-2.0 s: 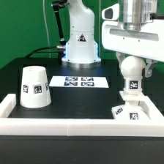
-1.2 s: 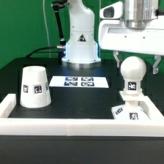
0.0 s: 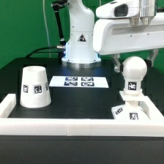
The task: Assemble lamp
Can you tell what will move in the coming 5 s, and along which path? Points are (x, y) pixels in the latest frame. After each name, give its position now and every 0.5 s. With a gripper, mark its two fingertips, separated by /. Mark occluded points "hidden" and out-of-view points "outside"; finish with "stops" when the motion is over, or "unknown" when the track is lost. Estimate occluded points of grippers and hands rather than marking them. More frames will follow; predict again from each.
white lamp base: (132, 110) (132, 110) (132, 110) (132, 110) (132, 110) (132, 110) (131, 110) (129, 110) (129, 110) (131, 110) (132, 110)
gripper: (121, 71)/(146, 67) (126, 72)/(141, 67) (127, 73)/(134, 67) (136, 74)/(128, 68) (141, 76)/(126, 69) (140, 77)/(128, 71) (136, 77)/(130, 71) (129, 77)/(135, 72) (126, 76)/(139, 73) (124, 75)/(145, 74) (124, 74)/(149, 74)

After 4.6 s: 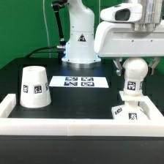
gripper: (123, 75)/(146, 74) (124, 74)/(149, 74) (123, 74)/(148, 77) (125, 74)/(146, 77) (128, 73)/(144, 78) (135, 73)/(141, 79) (136, 71)/(144, 79) (130, 68)/(148, 72) (127, 69)/(151, 71) (121, 72)/(150, 70) (118, 75)/(145, 71)

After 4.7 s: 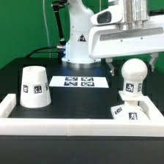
gripper: (118, 74)/(147, 71) (118, 75)/(144, 71) (127, 74)/(139, 70) (130, 75)/(133, 71) (140, 78)/(129, 74) (139, 78)/(127, 74) (132, 78)/(127, 75) (126, 77)/(135, 75) (123, 76)/(141, 75) (120, 76)/(144, 76) (119, 75)/(144, 77)

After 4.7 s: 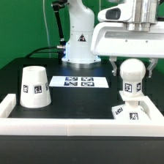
white lamp bulb: (133, 76) (133, 76) (134, 77) (135, 76) (130, 77) stops
white lamp base: (132, 110) (132, 110) (133, 110) (131, 109) (127, 111) stops
gripper: (120, 75)/(144, 76) (119, 75)/(144, 77) (124, 75)/(146, 78) (130, 74)/(146, 79) (131, 74)/(146, 79) (132, 72)/(152, 77) (132, 66)/(154, 70) (122, 66)/(148, 68) (93, 65)/(120, 66) (93, 65)/(120, 66) (66, 61)/(92, 61)

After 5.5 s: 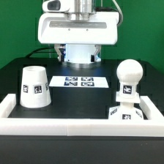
white conical lamp shade: (35, 88) (35, 88) (35, 88) (35, 88) (36, 88) (37, 87) (46, 82) (73, 62) (78, 59) (92, 50) (116, 34)
gripper: (64, 61)/(90, 62) (43, 59)/(69, 58) (37, 63)/(63, 61) (34, 71)/(59, 70) (33, 76)/(58, 76) (44, 76)/(53, 76) (55, 75)/(56, 75) (82, 56)/(83, 56) (89, 49)/(90, 48) (103, 36)/(105, 36) (133, 14)/(135, 14)

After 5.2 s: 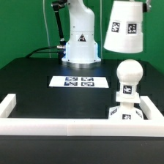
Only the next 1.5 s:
white lamp base: (127, 111) (127, 111) (127, 111) (122, 111)
white conical lamp shade: (126, 28) (130, 54) (130, 72) (125, 79)
gripper: (142, 14)/(144, 14) (145, 39)/(147, 39) (144, 60)/(146, 60) (141, 62)/(146, 61)

